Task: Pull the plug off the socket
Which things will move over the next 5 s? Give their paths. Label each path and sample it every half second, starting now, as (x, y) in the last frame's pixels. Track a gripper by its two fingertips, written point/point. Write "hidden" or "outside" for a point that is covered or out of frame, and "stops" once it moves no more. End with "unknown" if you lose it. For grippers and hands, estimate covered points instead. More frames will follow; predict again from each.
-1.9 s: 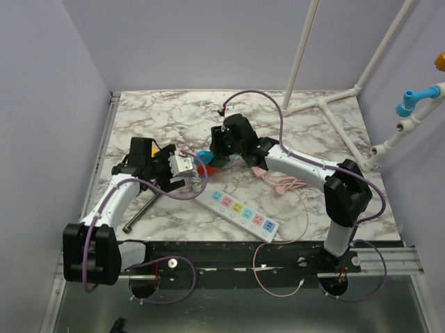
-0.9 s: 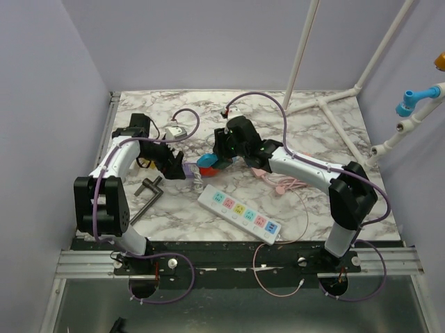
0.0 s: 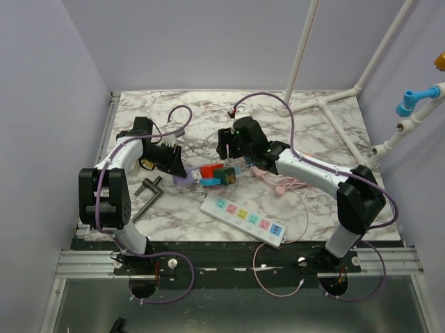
red cube socket: (210, 171) (213, 170) (214, 171) (213, 175) (214, 176) (214, 175) (216, 175) (218, 175) (219, 173) (219, 171) (223, 173)
dark green cube adapter: (225, 176) (229, 173) (230, 175) (227, 185) (225, 187) (225, 187) (226, 187) (229, 187) (230, 185) (230, 182) (234, 185)
bright blue plug: (210, 181) (216, 179) (216, 180) (211, 189) (210, 190) (210, 190) (211, 190) (214, 192) (214, 190) (215, 188) (219, 191)
light blue charger: (236, 171) (239, 169) hidden (237, 179) (236, 181) (235, 181) (237, 181) (239, 180) (239, 177) (240, 173) (244, 176)
purple power strip: (194, 175) (197, 173) (198, 173) (196, 172) (195, 170) (195, 168) stops
robot's left gripper: (183, 173)/(187, 175) (187, 171)/(191, 170) (188, 169)/(192, 169) (187, 168)/(191, 171) (187, 166)/(191, 169) (187, 164)/(191, 167) (188, 162)/(192, 166) (193, 167)/(200, 175) (194, 170)/(201, 180) (193, 170)/(197, 174) (194, 171)/(198, 175)
robot's right gripper: (218, 149)/(233, 145) (226, 133)/(246, 127) (221, 172)/(241, 164) (213, 168)/(232, 160) (205, 168)/(223, 159) (208, 176)/(225, 168) (206, 179)/(219, 174) (210, 180)/(223, 174) (211, 178)/(224, 172) (210, 174)/(223, 168) (213, 176)/(226, 169)

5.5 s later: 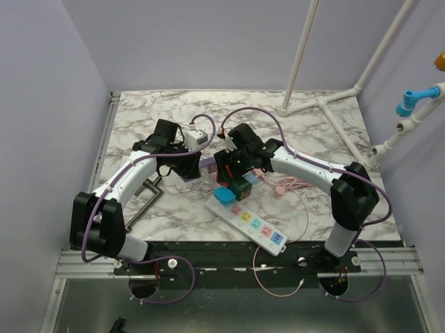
red cube socket: (228, 176) (236, 179) (248, 184) (252, 184) (252, 183) (252, 183) (252, 183) (251, 181) (249, 177) (247, 174) (245, 170)
dark green cube adapter: (239, 188) (246, 191) (255, 196) (258, 197) (258, 197) (258, 197) (258, 197) (257, 195) (255, 191) (253, 188) (251, 184)
bright blue plug: (224, 195) (231, 198) (239, 200) (242, 200) (243, 199) (243, 199) (243, 199) (242, 197) (241, 194) (239, 191) (238, 188)
light blue charger: (250, 179) (258, 183) (268, 188) (272, 191) (272, 191) (272, 191) (272, 191) hidden hidden hidden hidden
purple power strip: (199, 169) (193, 165) (191, 165) (191, 166) (191, 166) stops
white power strip: (246, 224) (238, 217) (236, 216) (237, 217) (237, 217) (237, 218) (238, 220) stops
robot's left gripper: (194, 171)/(199, 175) (184, 167)/(190, 171) (185, 168)/(190, 171) (186, 170)/(191, 173) (186, 170)/(191, 173) (186, 170)/(191, 173) (187, 173)/(192, 176) (187, 171)/(192, 174) (189, 172)/(194, 174) (179, 164)/(185, 166) (182, 150)/(192, 154)
robot's right gripper: (219, 181)/(232, 174) (225, 181)/(238, 174) (244, 190)/(259, 186) (244, 180)/(261, 177) (239, 167)/(260, 163) (201, 181)/(216, 172) (191, 179)/(204, 169) (192, 183)/(201, 176) (198, 179)/(203, 177) (206, 183)/(210, 180) (194, 186)/(206, 178)

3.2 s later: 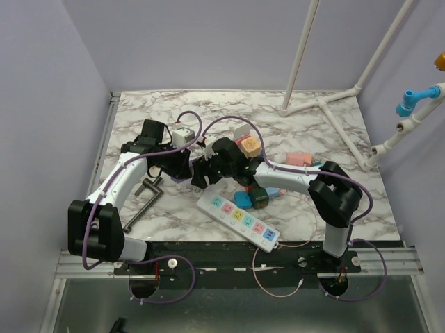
red cube socket: (252, 183) (250, 179) (248, 176) (246, 172) (244, 168) (242, 164) (240, 160) (238, 157) (236, 153) (234, 149) (232, 145)
dark green cube adapter: (258, 197) (256, 193) (254, 190) (252, 186) (250, 182) (248, 179) (246, 175) (244, 172) (242, 168) (240, 164) (238, 161)
bright blue plug: (243, 199) (241, 196) (240, 193) (239, 190) (237, 187) (236, 183) (235, 180) (233, 177) (232, 174) (231, 171) (229, 168)
robot's left gripper: (186, 172)/(191, 175) (186, 171)/(191, 174) (183, 167)/(189, 170) (181, 159)/(187, 162) (181, 148)/(196, 155) (182, 143)/(200, 152) (181, 142)/(197, 156) (183, 148)/(197, 166) (198, 152)/(203, 177) (211, 150)/(210, 175) (218, 162)/(211, 186)
robot's right gripper: (192, 183)/(203, 174) (194, 179)/(198, 176) (202, 181)/(207, 178) (205, 183)/(210, 181) (193, 188)/(207, 178) (220, 170)/(240, 162) (232, 178)/(254, 170) (237, 180)/(252, 175) (233, 165)/(247, 158) (225, 179)/(236, 168) (219, 185)/(228, 171)

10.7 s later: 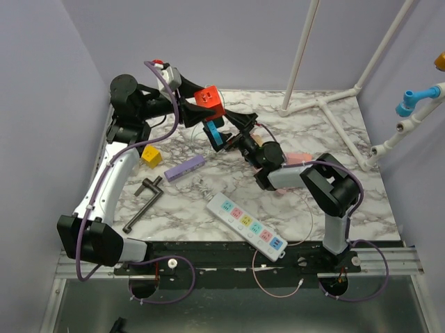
red cube socket: (209, 102) (209, 107) (208, 112) (208, 117) (207, 122) (206, 127) (206, 132) (205, 137) (205, 143) (204, 148) (203, 153)
dark green cube adapter: (216, 119) (217, 124) (217, 129) (217, 133) (218, 138) (218, 142) (218, 147) (219, 152) (219, 156) (219, 161) (220, 165)
bright blue plug: (214, 133) (214, 138) (213, 143) (212, 148) (212, 153) (211, 158) (210, 163) (210, 168) (209, 173) (208, 178) (208, 183)
robot's left gripper: (210, 92)/(215, 108) (210, 89)/(216, 106) (208, 98)/(213, 115) (208, 104)/(210, 122) (209, 112)/(209, 129) (211, 118)/(209, 136) (212, 120)/(209, 137) (212, 121)/(209, 138) (215, 110)/(211, 140) (210, 140)/(204, 169) (210, 151)/(204, 171)
robot's right gripper: (221, 111)/(204, 128) (222, 103)/(202, 119) (228, 104)/(209, 120) (232, 125)/(223, 138) (231, 147)/(232, 141) (235, 134)/(243, 109) (215, 150)/(222, 121) (209, 145)/(213, 127) (212, 150)/(216, 131) (212, 168)/(216, 149) (206, 171)/(210, 152)

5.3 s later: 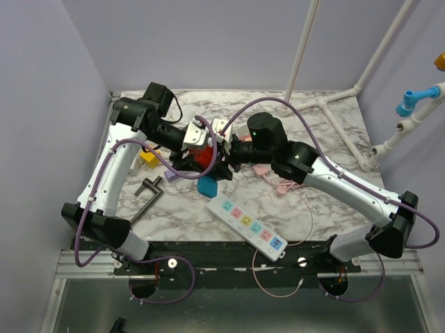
red cube socket: (203, 156) (203, 152) (203, 148) (203, 144) (203, 140) (203, 136) (203, 132) (202, 131) (199, 137) (197, 139) (201, 141)
dark green cube adapter: (220, 169) (220, 163) (221, 157) (222, 152) (222, 146) (223, 140) (223, 135) (223, 131) (219, 136) (216, 138) (220, 140)
bright blue plug: (207, 186) (209, 181) (211, 176) (213, 171) (215, 167) (217, 162) (219, 157) (220, 154) (221, 158) stops
light blue charger: hidden hidden hidden hidden hidden hidden hidden (220, 112) (213, 118) (208, 121) (213, 123)
robot's left gripper: (210, 151)/(204, 171) (208, 149)/(203, 167) (208, 111)/(208, 130) (211, 107)/(210, 126) (213, 104)/(213, 122) (213, 103)/(213, 121) (211, 110)/(211, 130) (206, 122)/(206, 146) (207, 134)/(205, 160) (206, 132)/(207, 156) (204, 131)/(207, 152)
robot's right gripper: (206, 170)/(210, 151) (219, 160)/(233, 129) (246, 143)/(253, 136) (248, 122)/(236, 129) (237, 114)/(222, 125) (229, 112)/(217, 121) (225, 119)/(216, 125) (221, 127)/(219, 128) (217, 132)/(218, 132) (210, 133)/(215, 131) (211, 132)/(217, 130)

